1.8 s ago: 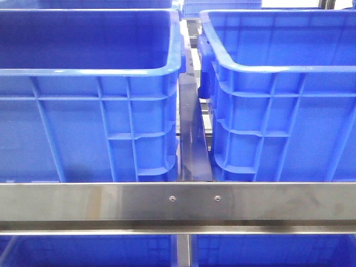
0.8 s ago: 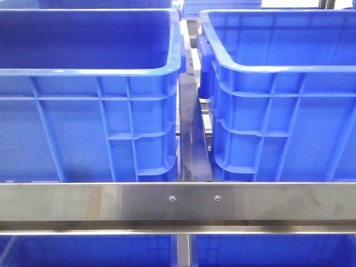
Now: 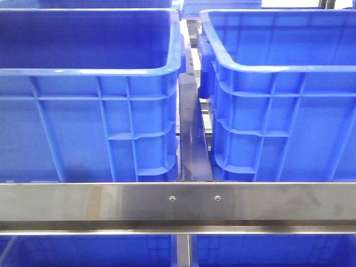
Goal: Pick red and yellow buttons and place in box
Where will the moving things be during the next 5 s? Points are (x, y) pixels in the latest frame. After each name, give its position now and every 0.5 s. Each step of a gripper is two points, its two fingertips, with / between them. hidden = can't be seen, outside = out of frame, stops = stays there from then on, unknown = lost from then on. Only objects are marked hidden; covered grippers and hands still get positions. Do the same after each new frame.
left gripper: outside outside outside (25, 59)/(69, 58) (36, 76)/(70, 75) (47, 92)/(71, 91) (59, 90)/(75, 88) outside outside outside outside

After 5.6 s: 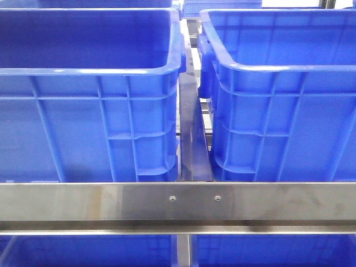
red push button: hidden hidden hidden hidden hidden hidden hidden (210, 1) (263, 13) (311, 41) (305, 65)
right gripper: outside outside outside outside outside outside outside outside outside (311, 28)/(323, 31) (294, 65)/(308, 67)

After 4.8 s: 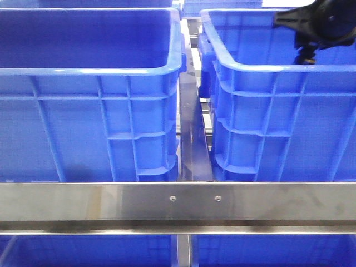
right gripper: (300, 54)/(313, 56) (286, 81)/(300, 83) (281, 83)/(306, 85) (266, 76)/(304, 77) outside outside outside outside outside outside outside

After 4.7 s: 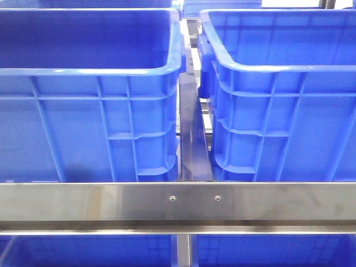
left gripper: outside (0, 43)/(2, 42) (0, 71)/(4, 70) (0, 99)/(7, 98) (0, 91)/(7, 90) (0, 72)/(7, 70) outside outside outside outside outside

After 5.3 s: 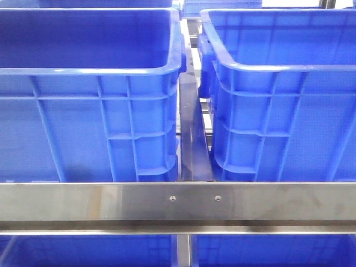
yellow push button: hidden hidden hidden hidden hidden hidden hidden (278, 7) (324, 45) (320, 60) (315, 75)
right gripper: outside outside outside outside outside outside outside outside (318, 29)/(333, 34) (311, 48)/(327, 52) (304, 67)/(322, 70)

